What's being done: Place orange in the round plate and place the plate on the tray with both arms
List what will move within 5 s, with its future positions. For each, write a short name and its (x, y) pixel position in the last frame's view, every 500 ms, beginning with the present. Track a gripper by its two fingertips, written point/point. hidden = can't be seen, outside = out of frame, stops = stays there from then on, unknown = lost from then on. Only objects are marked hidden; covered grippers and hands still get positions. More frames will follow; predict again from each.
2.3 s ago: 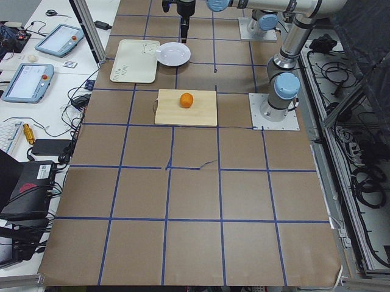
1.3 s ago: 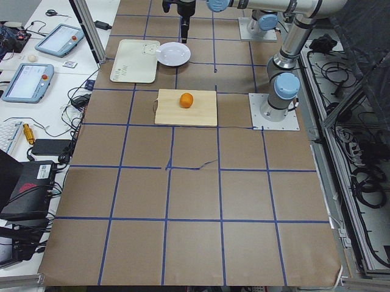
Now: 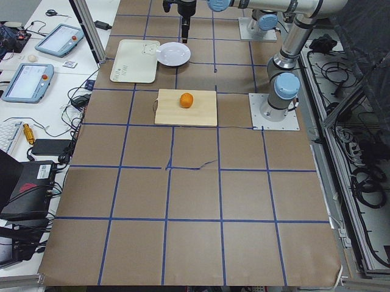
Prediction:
orange: (186, 100) (186, 100) (186, 100) (186, 100) (186, 97) (181, 82) (177, 67) (175, 56) (177, 53) stops
robot's left gripper: (185, 44)/(186, 31) (184, 51)/(184, 38) (186, 79)/(186, 69) (184, 100)/(187, 89) (184, 107)/(188, 97) (182, 104)/(185, 95) (173, 82)/(174, 73) (174, 60)/(173, 52) (177, 58)/(176, 50) (177, 56)/(176, 45) (175, 43)/(175, 32)
robot's right gripper: outside outside outside outside outside outside outside outside outside outside (177, 9)/(180, 7)

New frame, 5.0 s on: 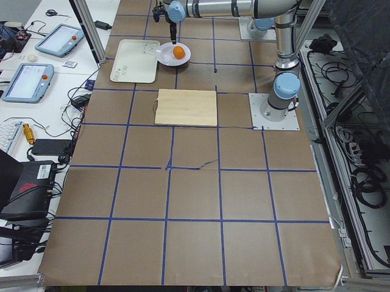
orange: (179, 52) (179, 52) (179, 52) (179, 52) (179, 53) (180, 53) (179, 52) (169, 45) (157, 41) (143, 44) (134, 47)
white round plate: (173, 54) (173, 54) (173, 54) (173, 54) (173, 54) (174, 54) (173, 53) (162, 45) (152, 42) (143, 46) (137, 49)
robot's left gripper: (175, 44)/(175, 33) (184, 40)/(184, 29) (187, 47)/(187, 36) (183, 46)/(183, 35) stops
robot's right gripper: (178, 7)/(180, 4) (176, 27)/(179, 28) (178, 39)/(180, 42) (178, 43)/(179, 47) (178, 45)/(179, 48) (179, 48)/(179, 48) (180, 47)/(180, 47) (176, 39)/(176, 39) (157, 34)/(158, 34) (146, 39)/(147, 40) (146, 43)/(146, 44)

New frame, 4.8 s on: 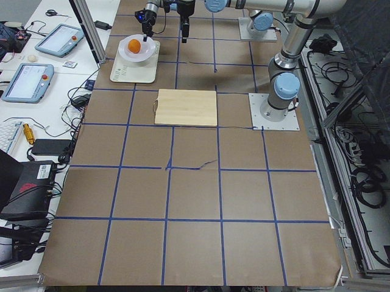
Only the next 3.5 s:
orange: (134, 46) (134, 49) (135, 51) (137, 53) (140, 53) stops
robot's right gripper: (145, 42)/(146, 42) (147, 45)/(147, 46) (146, 44)/(147, 45) (142, 31)/(148, 36) (147, 19)/(155, 21) (161, 3)/outside outside outside

